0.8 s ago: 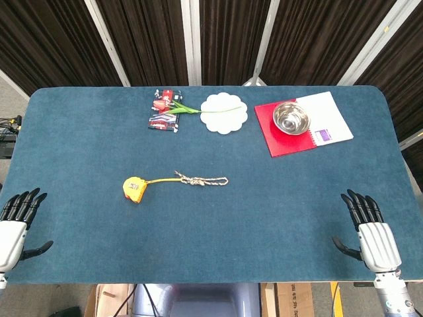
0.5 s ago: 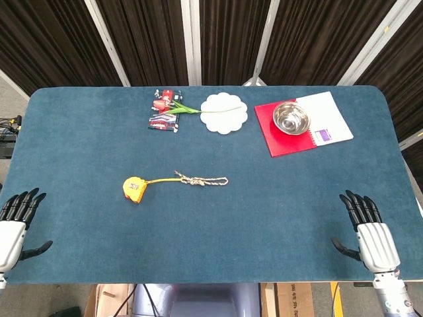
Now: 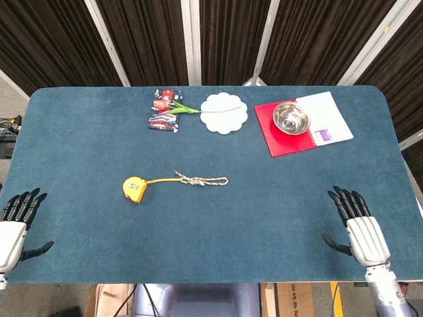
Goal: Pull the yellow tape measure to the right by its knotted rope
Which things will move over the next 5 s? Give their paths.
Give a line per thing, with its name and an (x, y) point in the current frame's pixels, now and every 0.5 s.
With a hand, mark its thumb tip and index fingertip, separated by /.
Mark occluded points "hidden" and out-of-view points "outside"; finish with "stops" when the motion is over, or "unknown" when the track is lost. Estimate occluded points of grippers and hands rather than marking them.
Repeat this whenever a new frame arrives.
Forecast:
yellow tape measure: (136, 188) (136, 188) (136, 188) (136, 188) (136, 188) (136, 188) (136, 188) (136, 188) (142, 188) (159, 188) (196, 184)
knotted rope: (201, 180) (201, 180) (201, 180) (201, 180) (201, 180) (201, 180) (200, 180) (198, 181) (205, 178) (225, 173) (261, 165)
right robot hand: (323, 235)/(329, 192) (282, 209)/(280, 181) (247, 197)/(243, 178) (230, 193)/(228, 180) (226, 191)/(225, 182) (223, 189)/(223, 182) (223, 186)/(223, 183) (220, 186)/(220, 182) (227, 181)/(228, 177) (249, 171)/(250, 168) (285, 162)/(287, 158)

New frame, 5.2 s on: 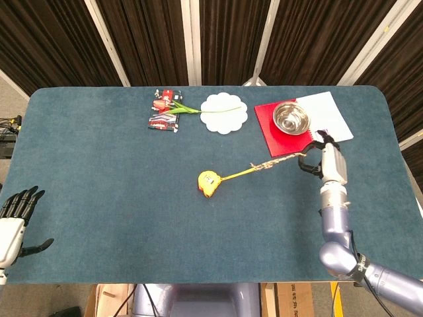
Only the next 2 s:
yellow tape measure: (211, 182) (254, 178) (289, 176) (294, 176) (295, 176)
knotted rope: (276, 161) (321, 157) (359, 151) (358, 171) (358, 179)
right robot hand: (299, 158)/(301, 155) (346, 153)/(348, 150) (385, 146)/(388, 142) (372, 160)/(393, 137) (345, 193)/(362, 157)

